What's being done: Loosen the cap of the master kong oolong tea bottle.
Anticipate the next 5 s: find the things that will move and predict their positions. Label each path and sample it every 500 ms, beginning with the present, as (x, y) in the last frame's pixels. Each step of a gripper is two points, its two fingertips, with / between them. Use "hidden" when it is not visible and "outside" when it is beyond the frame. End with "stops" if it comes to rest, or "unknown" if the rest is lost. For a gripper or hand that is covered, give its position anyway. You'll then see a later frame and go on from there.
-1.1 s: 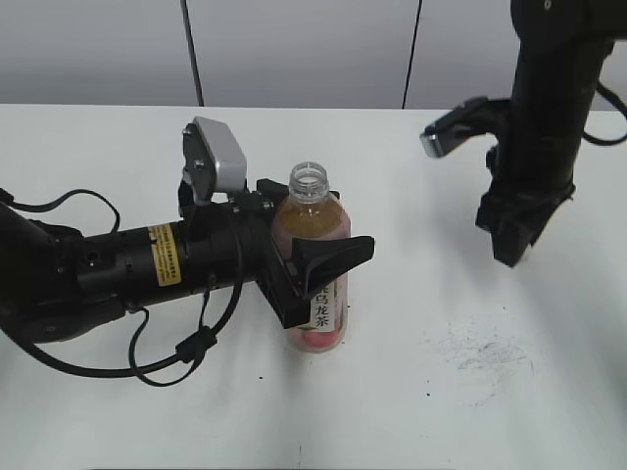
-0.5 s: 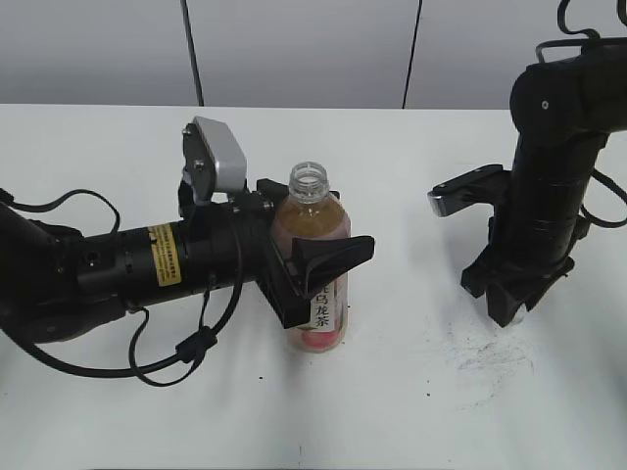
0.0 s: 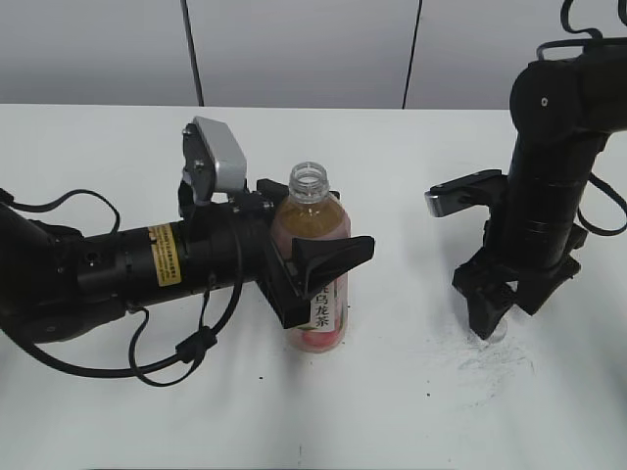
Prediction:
robot's left gripper: (346, 210)/(367, 242) (345, 209)/(368, 244) (336, 188)/(366, 227) (322, 97)/(361, 139) (264, 46)/(310, 93) (81, 118)/(144, 130) outside outside stops
robot's right gripper: (483, 332)/(520, 312) (480, 333)/(522, 313) (479, 333)/(522, 314) (479, 333)/(522, 314) (479, 333)/(522, 315) (496, 348)/(540, 327) (539, 310)/(588, 287) outside outside stops

